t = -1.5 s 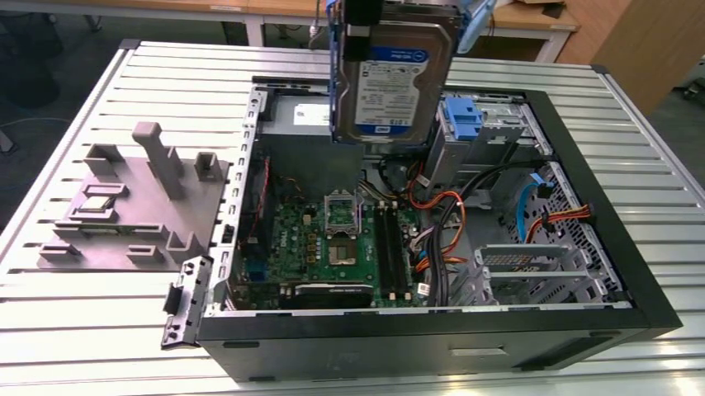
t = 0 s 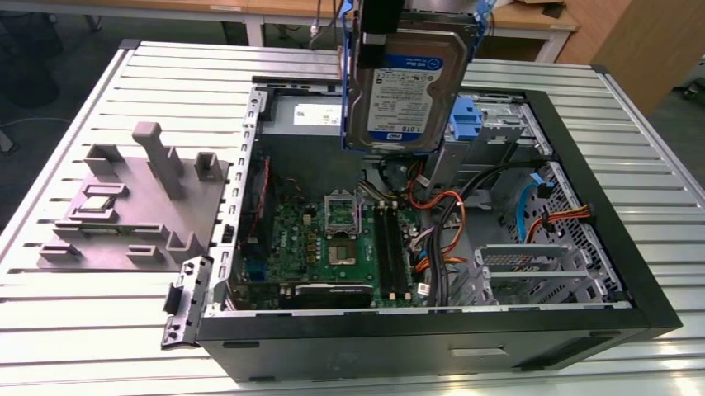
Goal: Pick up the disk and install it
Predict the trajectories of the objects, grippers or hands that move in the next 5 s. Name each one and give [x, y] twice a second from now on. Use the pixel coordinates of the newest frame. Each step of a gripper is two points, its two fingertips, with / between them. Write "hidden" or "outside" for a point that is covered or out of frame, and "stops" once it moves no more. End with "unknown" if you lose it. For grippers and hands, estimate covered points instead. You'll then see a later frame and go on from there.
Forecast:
hard disk in blue caddy: [407, 81] [407, 82] [407, 82] [408, 82] [411, 84] [415, 86] [418, 88] [422, 90] [426, 93] [430, 97] [434, 100]
gripper: [370, 50]/[371, 67] [370, 50]/[371, 67] [370, 50]/[371, 67] [370, 52]/[371, 69] [370, 55]/[372, 72] [370, 56]/[372, 74] [374, 57]/[376, 74] [386, 57]/[389, 75] [395, 57]/[398, 75] [396, 60]/[398, 77] [397, 66]/[400, 85]

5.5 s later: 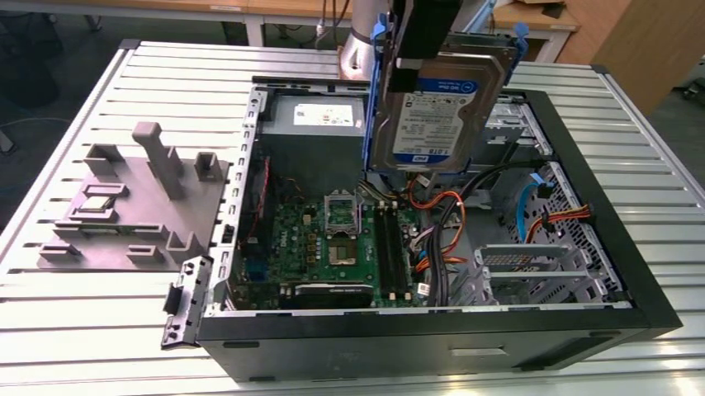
hard disk in blue caddy: [438, 103] [438, 103] [444, 103] [448, 105] [452, 109] [459, 115] [466, 121] [470, 125] [472, 128] [474, 133] [482, 135]
gripper: [398, 71]/[401, 90] [398, 71]/[401, 90] [402, 71]/[405, 90] [409, 72]/[413, 90] [410, 76]/[414, 96] [413, 85]/[417, 106] [424, 88]/[428, 108] [428, 89]/[432, 110] [429, 95]/[434, 116] [430, 98]/[435, 120] [437, 99]/[442, 121]

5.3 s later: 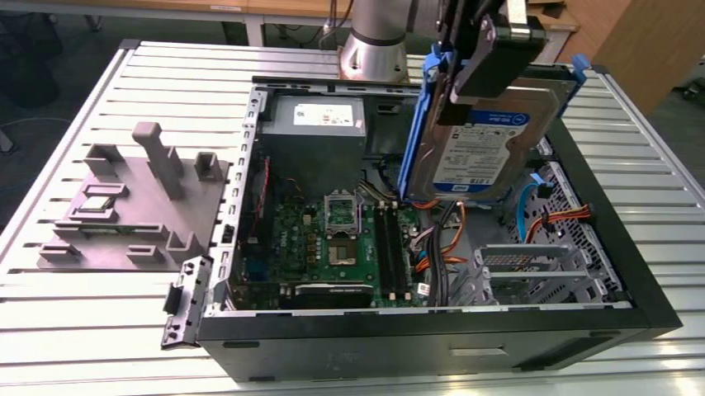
hard disk in blue caddy: [487, 135] [492, 137] [496, 139] [498, 142] [507, 144] [516, 147] [527, 154] [537, 161] [547, 167] [556, 174] [566, 181]
gripper: [445, 99]/[451, 121] [450, 100]/[457, 122] [451, 103]/[457, 125] [453, 106]/[459, 128] [465, 107]/[472, 129] [472, 112]/[479, 134] [477, 121]/[485, 144] [492, 127]/[501, 150] [504, 133]/[514, 157] [510, 143]/[520, 168] [523, 151]/[534, 176]

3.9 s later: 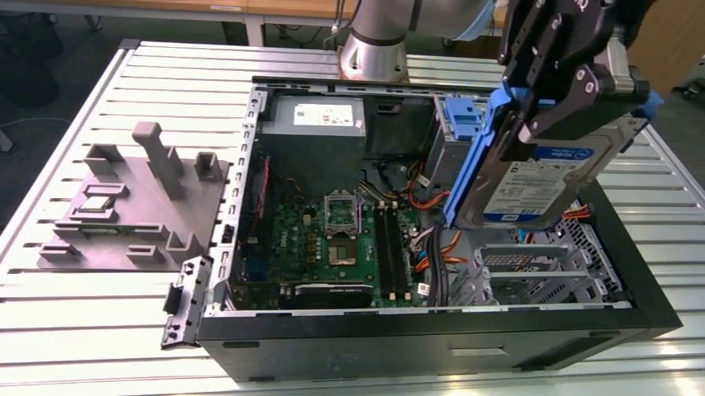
hard disk in blue caddy: [545, 166] [555, 173] [564, 180] [573, 187] [580, 193] [580, 198] [580, 202] [580, 207] [580, 211] [579, 216] [577, 219]
gripper: [503, 131]/[512, 155] [509, 141]/[519, 166] [520, 149]/[530, 175] [536, 155]/[547, 181] [549, 160]/[561, 185] [550, 165]/[563, 190] [550, 169]/[562, 194] [550, 175]/[562, 200] [548, 179]/[560, 205] [547, 183]/[559, 208] [546, 186]/[557, 212]

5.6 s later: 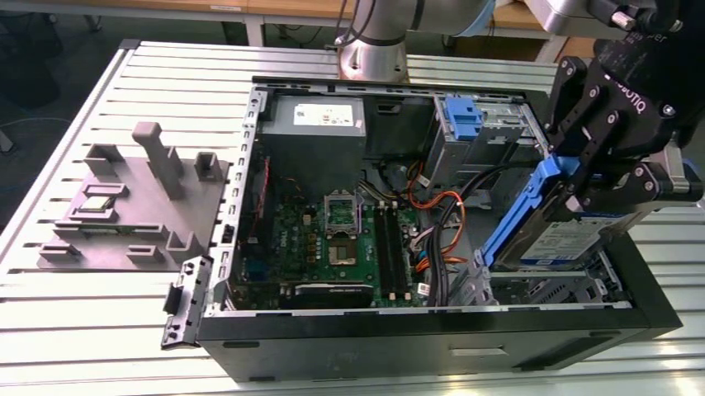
hard disk in blue caddy: [576, 221] [538, 260] [514, 283] stops
gripper: [545, 188]/[556, 214] [545, 188]/[556, 214] [542, 188]/[556, 220] [538, 196]/[550, 223] [538, 214]/[540, 218] [537, 222]/[537, 222] [536, 227]/[536, 227] [532, 232]/[532, 232] stops

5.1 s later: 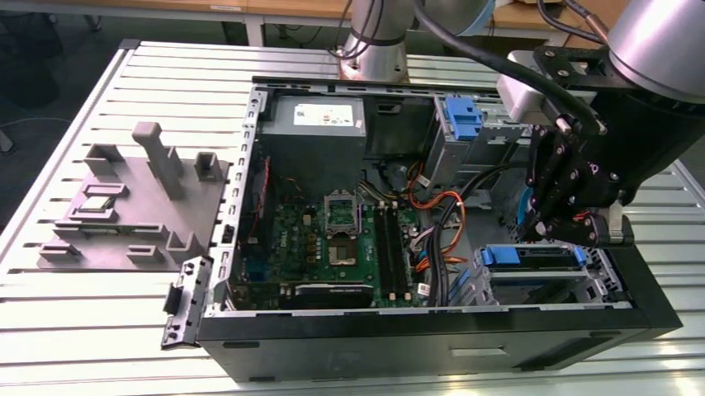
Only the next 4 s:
gripper: [530, 234]/[531, 234] [538, 234]/[538, 234] [542, 234]/[542, 234] [546, 234]/[546, 234] [553, 233]/[553, 233] [557, 231]/[557, 232] stops

